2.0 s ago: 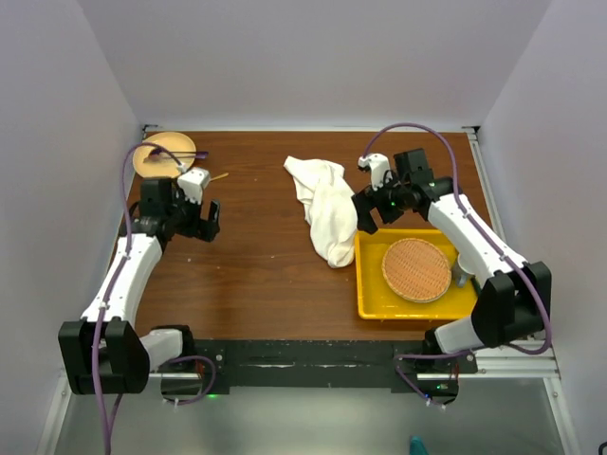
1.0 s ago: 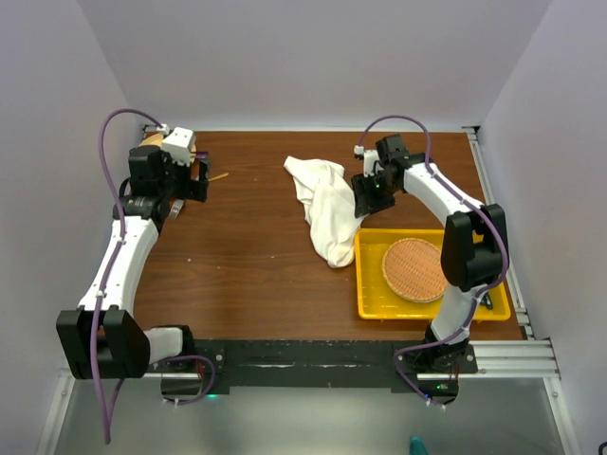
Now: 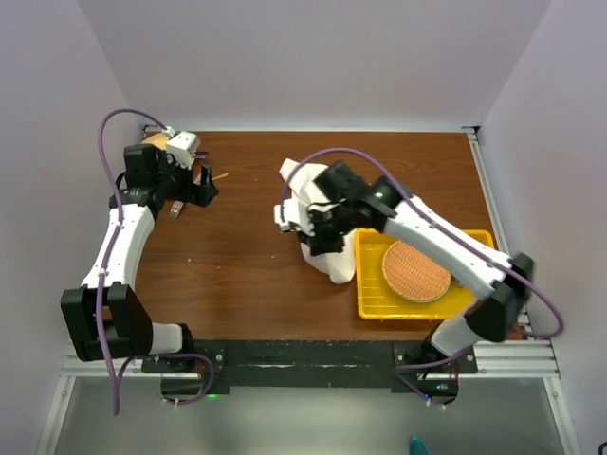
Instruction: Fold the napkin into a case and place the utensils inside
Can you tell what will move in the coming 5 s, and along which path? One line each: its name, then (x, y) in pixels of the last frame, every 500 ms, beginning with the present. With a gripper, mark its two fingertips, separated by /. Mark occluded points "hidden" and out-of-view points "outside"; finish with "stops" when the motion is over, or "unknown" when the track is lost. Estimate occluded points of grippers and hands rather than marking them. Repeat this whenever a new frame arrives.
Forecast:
white cloth napkin: (322, 220) (329, 216) (336, 212) (313, 195) (285, 180) (270, 199) (267, 242) (263, 247) stops
robot's left gripper: (191, 181)/(217, 191) (261, 194)/(274, 215) (304, 196)/(308, 211) (285, 174)/(285, 174) (232, 147)/(232, 147) (168, 137)/(168, 137) (209, 140)/(209, 140) (208, 130)/(228, 143) (177, 185)/(195, 196) (168, 154)/(186, 158) (167, 152)/(185, 154)
robot's right gripper: (311, 252)/(311, 252) (360, 228)/(360, 228) (369, 224)/(369, 224) (370, 196)/(370, 196) (358, 144)/(358, 144) (356, 128)/(356, 128) (336, 121)/(336, 121) (333, 160)/(354, 143) (335, 200)/(353, 183) (346, 181)/(359, 175) (340, 175)/(350, 171)

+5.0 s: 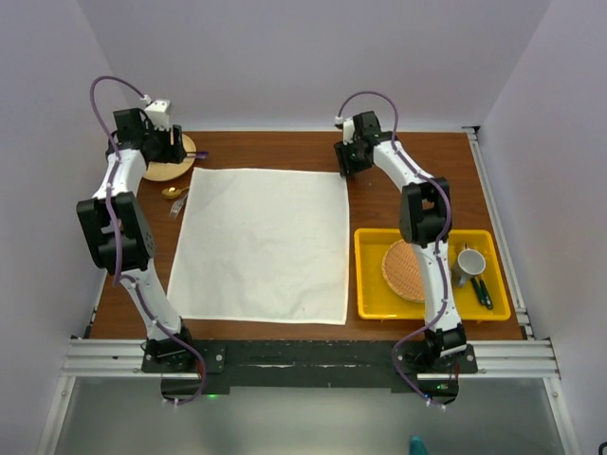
white cloth napkin: (263, 247) (263, 247) (263, 247) (263, 247) (263, 247) (263, 247) (264, 243) (260, 261) (262, 258) (261, 244) (260, 247)
robot's left gripper: (167, 151)/(185, 154) (176, 158)/(191, 160) (194, 169)/(206, 171) (192, 173)/(204, 174) (193, 171)/(205, 171) (201, 168)/(201, 168) (200, 156)/(200, 156) (186, 207)/(186, 207) (192, 246)/(192, 246) (189, 223)/(189, 223) (178, 234)/(178, 234)
robot's right gripper: (341, 175)/(351, 171) (343, 173)/(346, 173) (343, 173)/(343, 173) (343, 173)/(343, 173) (344, 173)/(344, 173) (343, 174)/(343, 174) (341, 159)/(341, 159) (340, 210)/(340, 210) (334, 230)/(334, 230) (341, 204)/(341, 204) (341, 232)/(341, 232)

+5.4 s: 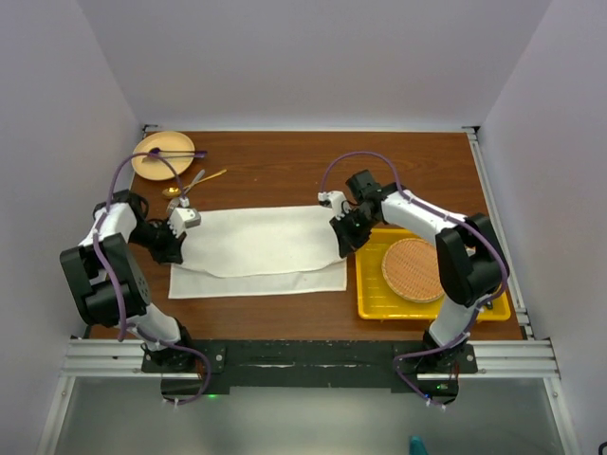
robot's left gripper: (182, 260)/(182, 260) (178, 260)/(178, 260) (173, 268)/(173, 268) (174, 274)/(174, 274) (169, 275)/(169, 275) (172, 282)/(172, 282) (166, 262)/(173, 277) (177, 238)/(190, 250) (195, 229)/(214, 233) (167, 167)/(195, 178) (231, 225)/(245, 215)
robot's right gripper: (341, 255)/(341, 255) (340, 261)/(340, 261) (337, 269)/(337, 269) (338, 273)/(338, 273) (336, 275)/(336, 275) (338, 278)/(338, 278) (332, 278)/(338, 267) (310, 253)/(325, 237) (297, 238)/(312, 224) (274, 174)/(293, 160) (253, 225)/(270, 230)

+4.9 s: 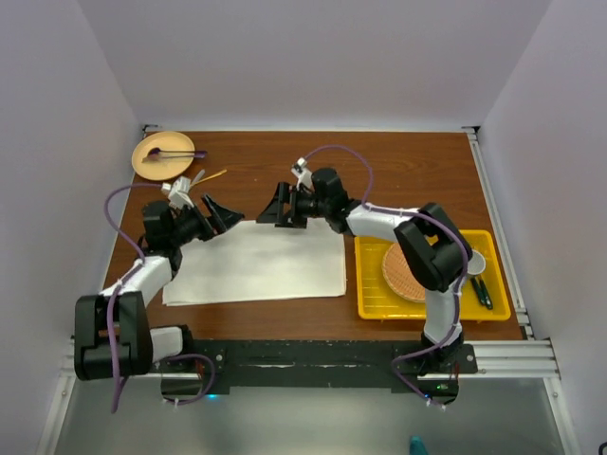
white cloth napkin: (255, 261) (254, 259) (253, 257) (253, 257) (253, 256) (253, 256) (254, 256) (254, 255) (257, 253) (257, 246) (256, 244)
robot's left gripper: (226, 222)/(242, 215) (232, 228)/(243, 214) (202, 226)/(211, 211) (200, 229)/(210, 214) (200, 229)/(210, 215) (200, 229)/(210, 215) (233, 208)/(244, 198) (217, 213)/(226, 198) (183, 221)/(193, 206) (172, 198)/(194, 195) (184, 212)/(210, 221)
robot's right gripper: (257, 219)/(275, 223) (257, 226)/(272, 234) (265, 221)/(280, 228) (236, 218)/(249, 226) (271, 205)/(282, 216) (300, 203)/(313, 212) (299, 205)/(313, 211) (299, 206)/(315, 210) (299, 203)/(315, 207) (286, 191)/(304, 190) (316, 186)/(333, 181)

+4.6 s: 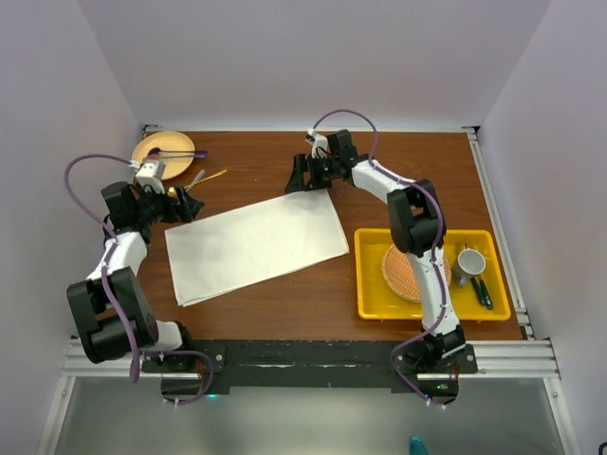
white cloth napkin: (256, 245) (256, 244) (256, 244) (256, 244) (263, 238) (266, 234) (255, 241) (244, 246) (235, 249) (232, 249) (239, 245)
robot's left gripper: (177, 200)/(202, 203) (184, 212)/(209, 222) (183, 213)/(209, 223) (180, 216)/(207, 225) (176, 216)/(204, 224) (175, 216)/(203, 223) (173, 217)/(202, 223) (155, 225)/(184, 224) (149, 226)/(178, 223) (151, 227)/(180, 224) (158, 221)/(185, 226)
robot's right gripper: (287, 191)/(305, 189) (323, 187)/(337, 184) (335, 216)/(345, 214) (331, 219)/(336, 217) (337, 202)/(337, 202) (330, 197)/(330, 197) (304, 206)/(304, 206) (248, 226)/(248, 226) (211, 246)/(211, 246) (230, 229)/(238, 227) (281, 236)/(285, 233)

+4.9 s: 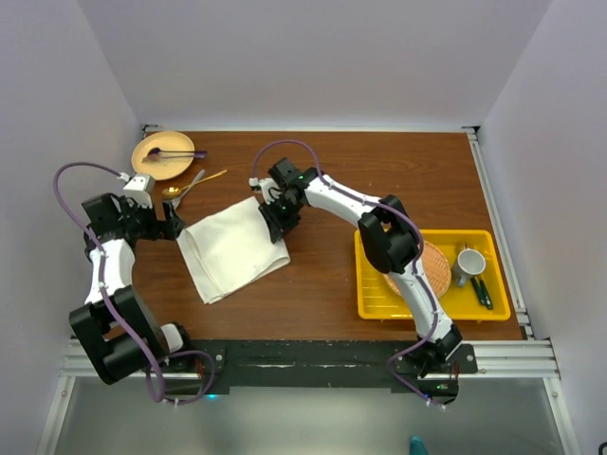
white cloth napkin: (231, 248) (264, 232) (277, 225) (275, 225) (275, 226) (273, 225) (269, 228) stops
robot's left gripper: (156, 220)/(184, 223) (170, 228)/(195, 239) (171, 224)/(196, 237) (171, 228)/(197, 242) (202, 229)/(211, 240) (240, 220)/(242, 222) (230, 249)/(231, 251) (238, 237)/(243, 248) (272, 246)/(273, 258) (277, 253)/(277, 261) (279, 251)/(279, 258)
robot's right gripper: (274, 240)/(279, 237) (297, 200)/(301, 193) (241, 233)/(244, 227) (233, 259)/(235, 254) (264, 261)/(265, 254) (288, 241)/(294, 235) (284, 233)/(288, 225) (303, 234)/(311, 226) (317, 240)/(327, 237) stops

